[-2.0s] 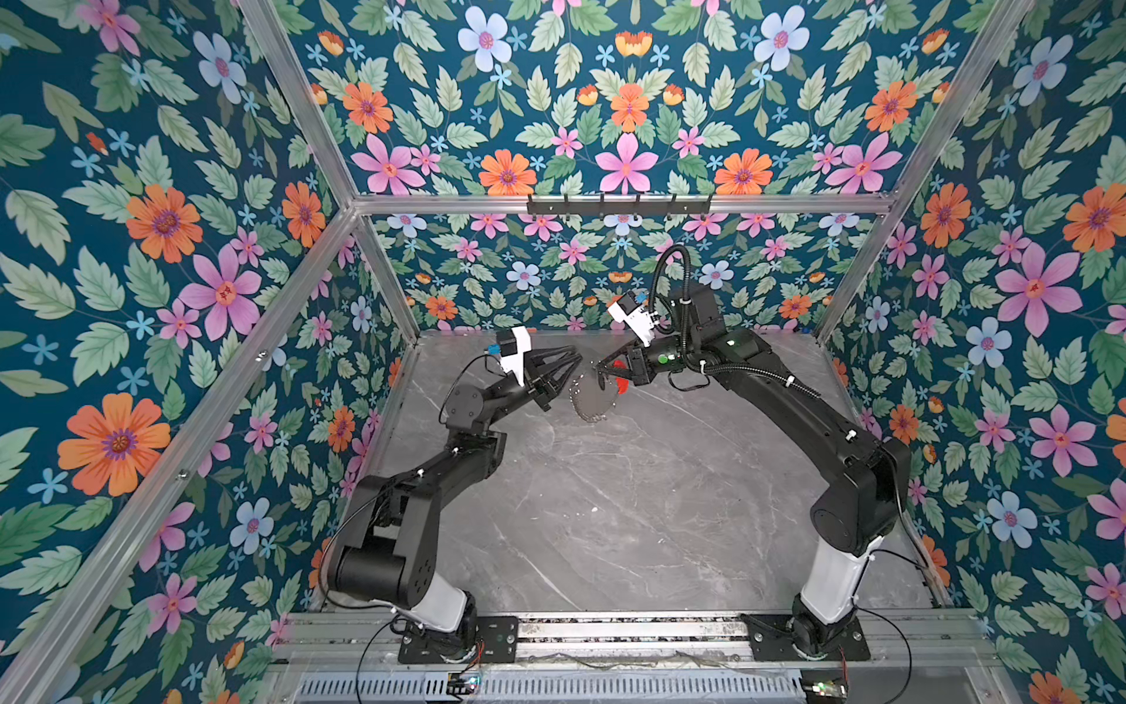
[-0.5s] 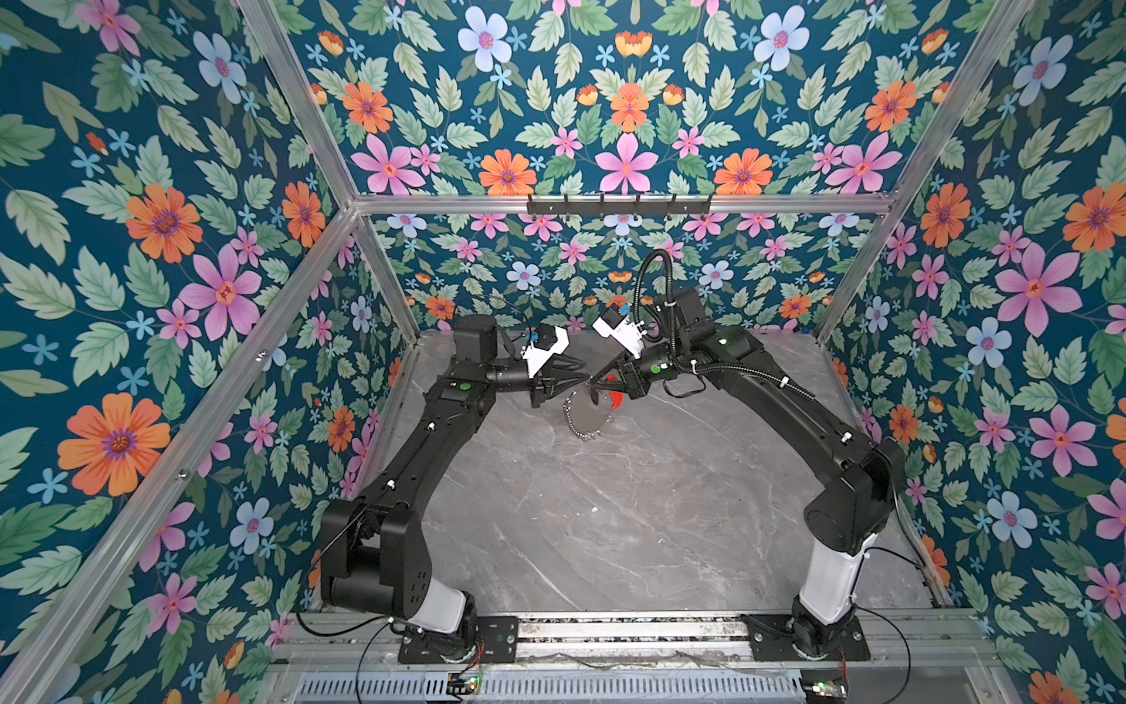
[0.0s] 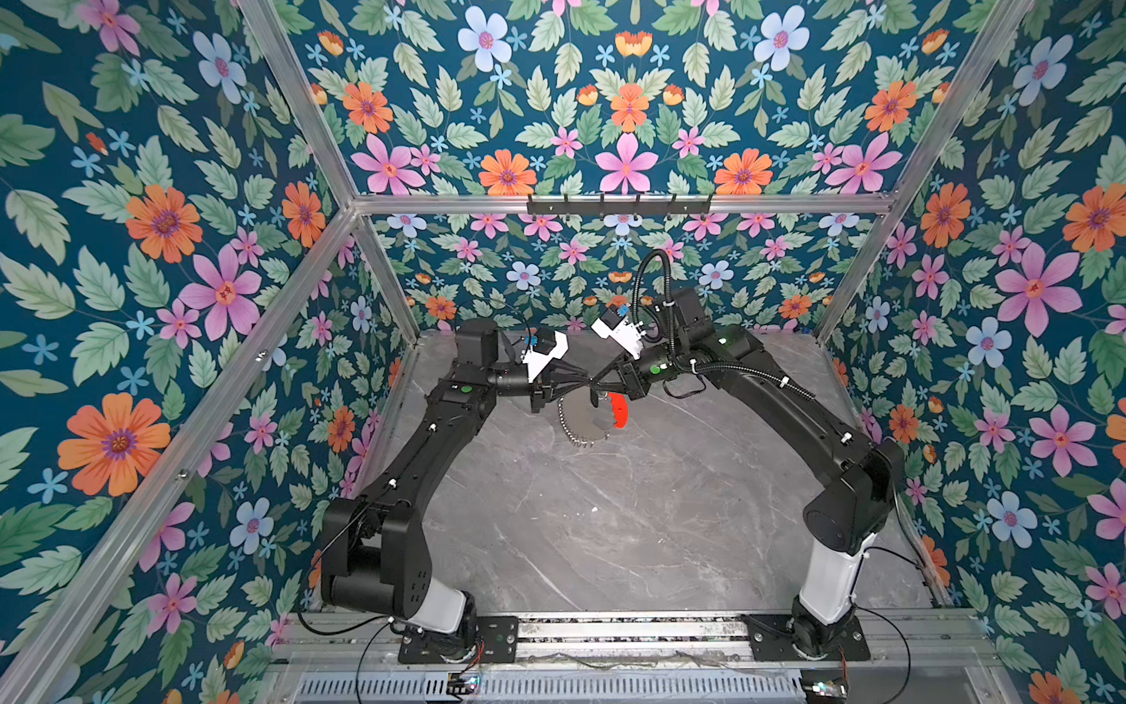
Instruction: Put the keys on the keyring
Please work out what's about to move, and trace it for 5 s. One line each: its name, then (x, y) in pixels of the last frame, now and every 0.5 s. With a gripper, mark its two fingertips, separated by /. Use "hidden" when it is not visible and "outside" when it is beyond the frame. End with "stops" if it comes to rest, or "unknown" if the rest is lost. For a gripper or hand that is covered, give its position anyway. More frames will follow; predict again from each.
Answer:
metal keyring holder with red handle: (591, 414) (593, 405) (591, 400) (588, 397) (585, 395) (585, 387) (587, 382) (592, 381) (602, 383) (596, 389) (582, 385)
black-headed key: (595, 396) (595, 398) (591, 392) (589, 384) (587, 376) stops
robot's left gripper: (588, 374)/(589, 380) (589, 379)/(589, 379) (585, 374)/(585, 374) (580, 357)/(580, 357) (579, 355)/(579, 355) (581, 354)/(581, 354) stops
robot's right gripper: (591, 385)/(591, 385) (592, 386)/(592, 386) (592, 386)/(594, 384) (592, 374)/(593, 373) (600, 364)/(601, 361) (596, 360)/(596, 360) (595, 361)/(596, 360) (593, 367)/(593, 367) (612, 364)/(613, 363) (603, 358)/(603, 357) (600, 361)/(601, 360)

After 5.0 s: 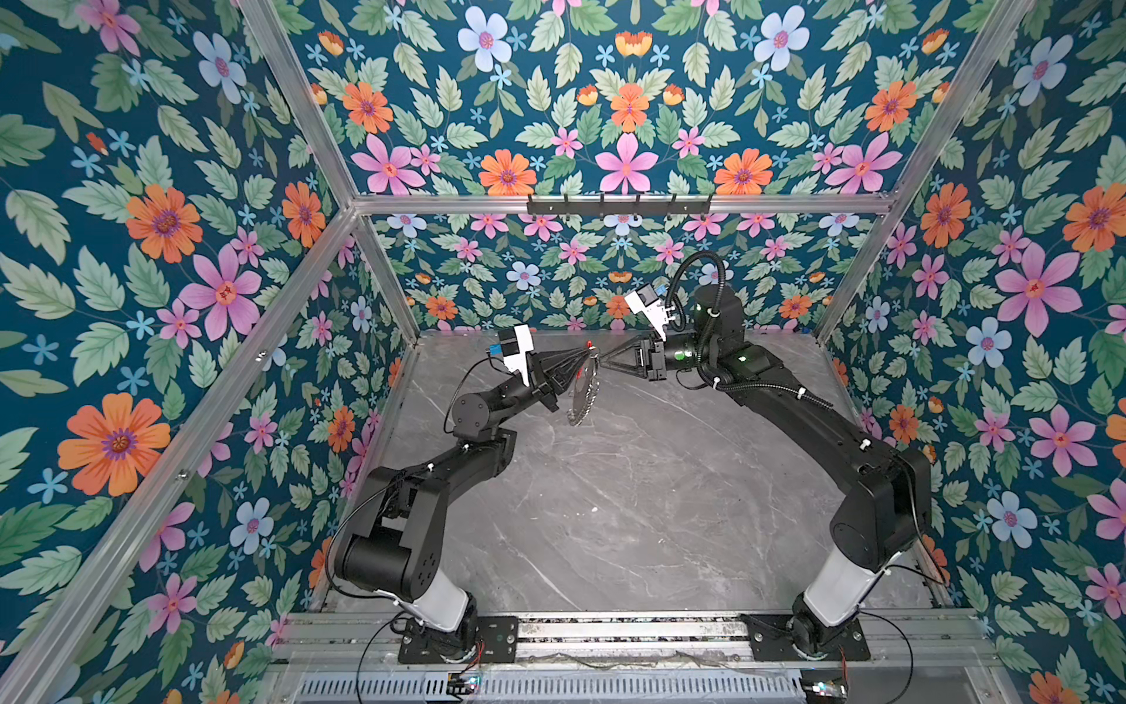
metal keyring holder with red handle: (582, 385) (595, 384) (601, 387) (589, 384) (586, 388) (595, 392) (596, 391) (586, 398) (593, 417) stops
black-headed key: (589, 371) (596, 370) (598, 368) (598, 369) (591, 368) (591, 373) (589, 375) (593, 378) (596, 403) stops
robot's left gripper: (587, 351)/(587, 351) (587, 351)/(587, 351) (587, 351)/(587, 351) (586, 351)/(586, 351) (587, 353)/(587, 353) (587, 353)/(587, 353) (587, 353)/(587, 353) (573, 349)/(577, 356) (583, 373)/(587, 384) (587, 385)/(589, 394) (592, 389)/(593, 397)
robot's right gripper: (600, 361)/(601, 360) (600, 359)/(600, 358) (600, 351)/(601, 349) (597, 357)/(598, 353) (598, 353)/(600, 350) (595, 353)/(596, 351) (596, 353)/(596, 353) (596, 357)/(596, 357) (597, 389)/(597, 389) (598, 398)/(598, 398) (596, 398)/(596, 398)

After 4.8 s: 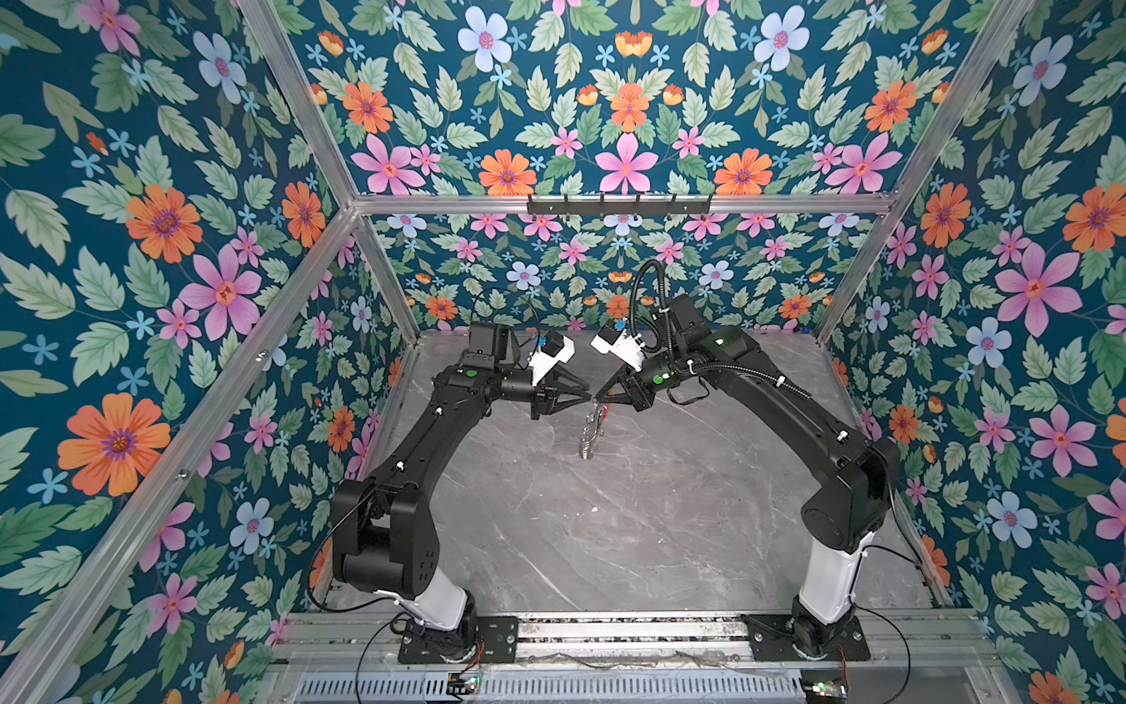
metal keyring holder with red handle: (591, 428) (591, 422) (594, 427) (595, 417) (577, 389) (577, 378) (582, 373) (578, 371) (573, 373) (586, 378) (592, 385)
black-headed key: (595, 412) (595, 410) (595, 413) (594, 396) (581, 364) (584, 356) (587, 357) (586, 357) (585, 358) (595, 359) (603, 357)
robot's left gripper: (590, 387)/(591, 396) (595, 391)/(596, 399) (595, 398)/(595, 398) (590, 382)/(590, 382) (573, 351)/(573, 351) (577, 346)/(577, 346) (578, 348)/(578, 348) (579, 348)/(579, 348) (583, 344)/(583, 344) (589, 350)/(589, 350) (591, 349)/(591, 349)
robot's right gripper: (597, 398)/(597, 398) (595, 395)/(595, 395) (595, 395)/(595, 395) (614, 364)/(616, 363) (605, 343)/(604, 343) (594, 347)/(595, 345) (590, 347)/(590, 346) (590, 349)/(590, 349) (586, 353)/(586, 353) (609, 346)/(608, 345) (600, 349)/(600, 347)

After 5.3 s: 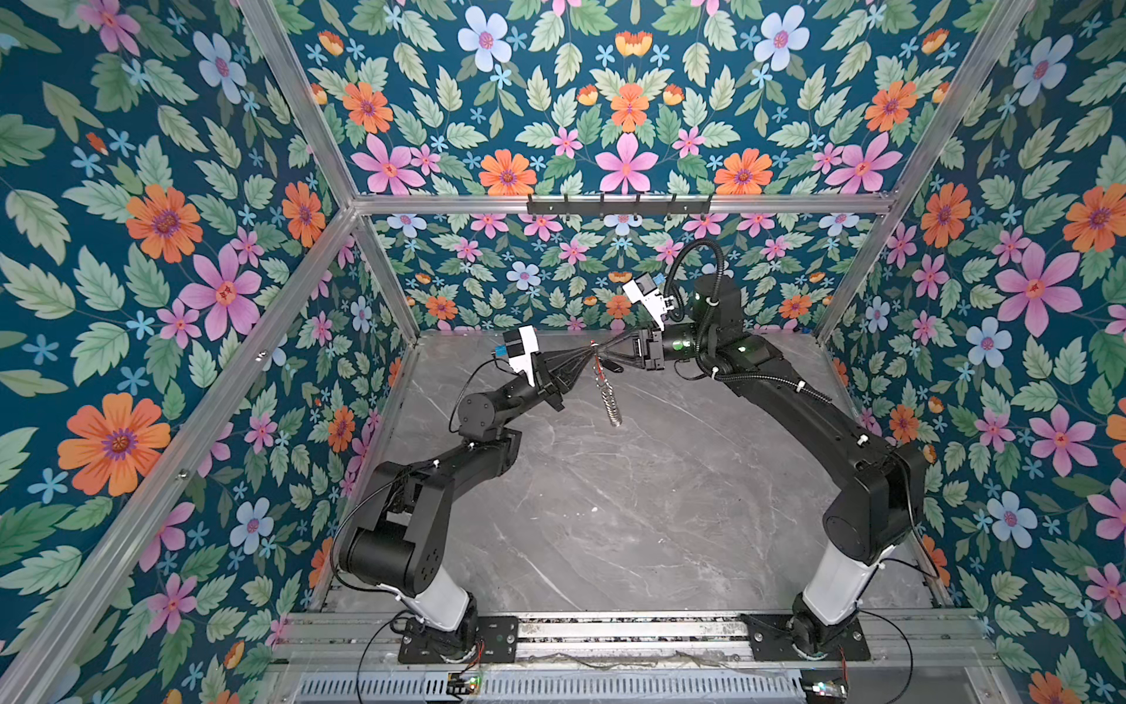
metal keyring holder with red handle: (607, 391) (587, 381) (595, 384) (595, 385) (598, 391) (603, 391) (598, 389) (603, 396) (601, 414) stops
black-headed key: (611, 364) (602, 360) (603, 365) (600, 369) (603, 373) (607, 373) (603, 371) (602, 384) (609, 401) stops
robot's left gripper: (591, 349)/(591, 349) (592, 350)/(592, 350) (593, 356)/(593, 356) (591, 358)/(591, 358) (592, 357)/(592, 357) (594, 357)/(594, 357) (594, 357)/(594, 357) (587, 354)/(588, 358) (594, 371)/(596, 378) (598, 385)/(599, 392) (600, 389)/(600, 393)
robot's right gripper: (598, 350)/(598, 349) (599, 351)/(599, 351) (598, 357)/(598, 357) (604, 361)/(605, 358) (601, 359)/(602, 356) (604, 355)/(605, 352) (599, 355)/(599, 355) (602, 359)/(602, 359) (605, 382)/(605, 382) (602, 389)/(602, 389) (600, 390)/(600, 390)

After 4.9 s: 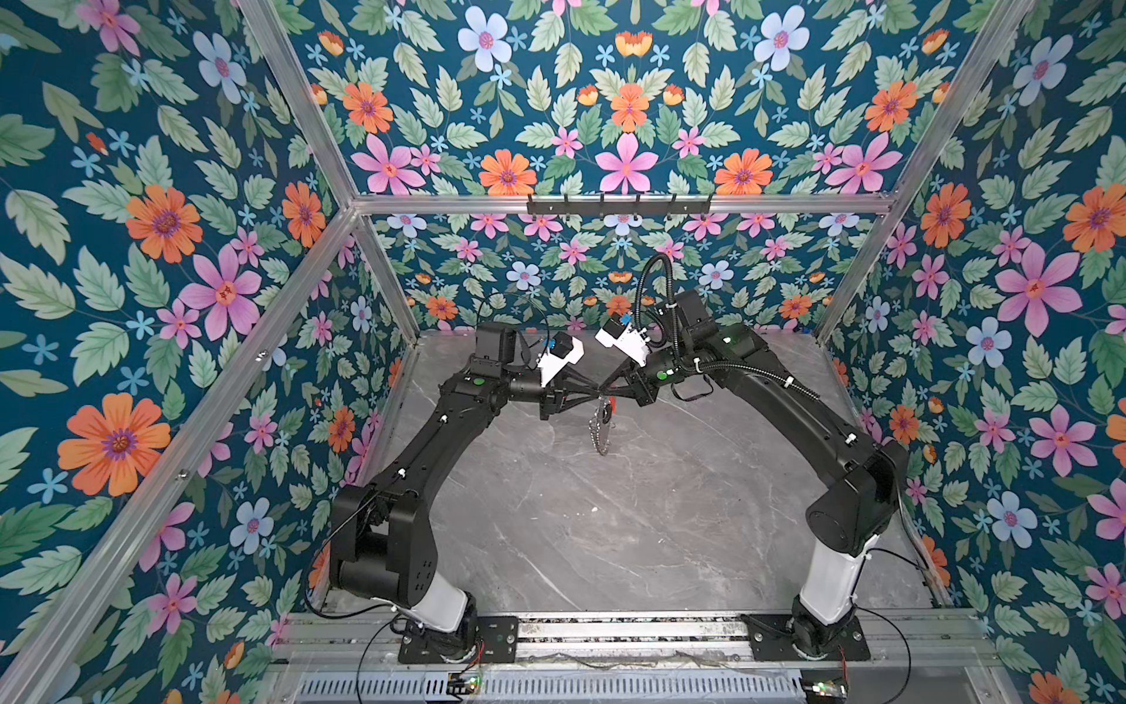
metal keyring holder with red handle: (602, 422) (600, 421) (596, 423) (601, 417) (599, 400) (596, 384) (595, 377) (590, 376) (585, 371) (599, 376) (612, 382)
black-headed key: (607, 410) (607, 408) (608, 406) (610, 407) (606, 385) (602, 363) (598, 362) (595, 360) (593, 358) (603, 360) (609, 364)
robot's left gripper: (599, 387)/(600, 394) (600, 392)/(601, 398) (601, 394)/(601, 394) (600, 394)/(600, 394) (590, 361)/(590, 361) (588, 353)/(588, 353) (588, 351)/(588, 351) (588, 345)/(588, 345) (588, 338)/(588, 338) (595, 346)/(595, 346) (599, 348)/(599, 348)
robot's right gripper: (600, 391)/(600, 391) (599, 390)/(599, 390) (596, 390)/(596, 390) (612, 376)/(616, 370) (614, 351)/(616, 349) (603, 346)/(603, 344) (597, 351)/(598, 350) (592, 350)/(592, 350) (588, 358)/(590, 355) (613, 349)/(616, 346) (607, 344)/(608, 342)

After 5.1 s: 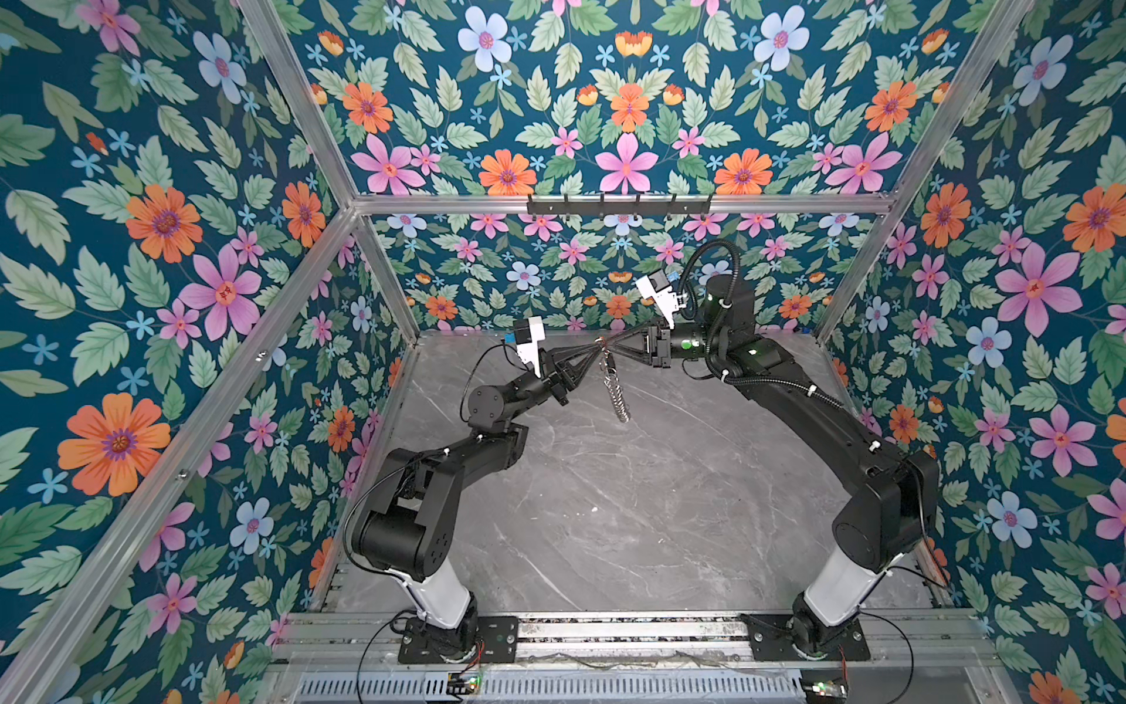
metal keyring holder with red handle: (614, 384) (605, 375) (608, 383) (610, 391) (613, 400) (613, 409) (607, 412) (611, 412) (614, 413) (615, 417) (612, 402)
black-headed key: (611, 364) (609, 361) (612, 366) (615, 372) (618, 382) (618, 404) (614, 403) (617, 403) (619, 403) (619, 403) (616, 386)
robot's left gripper: (599, 347)/(599, 347) (600, 348)/(600, 348) (602, 349)/(602, 349) (602, 348)/(602, 348) (595, 355)/(600, 364) (603, 377)/(605, 385) (610, 379)/(612, 387) (611, 381)/(613, 387) (611, 385)/(611, 388) (609, 392)/(609, 392) (607, 373)/(607, 373)
robot's right gripper: (606, 344)/(607, 342) (609, 343)/(610, 340) (608, 344)/(609, 343) (606, 345)/(606, 345) (610, 372)/(610, 372) (614, 389)/(614, 389) (613, 388)/(613, 388) (614, 388)/(614, 388) (610, 388)/(610, 388) (609, 393)/(609, 393) (622, 364)/(627, 361)

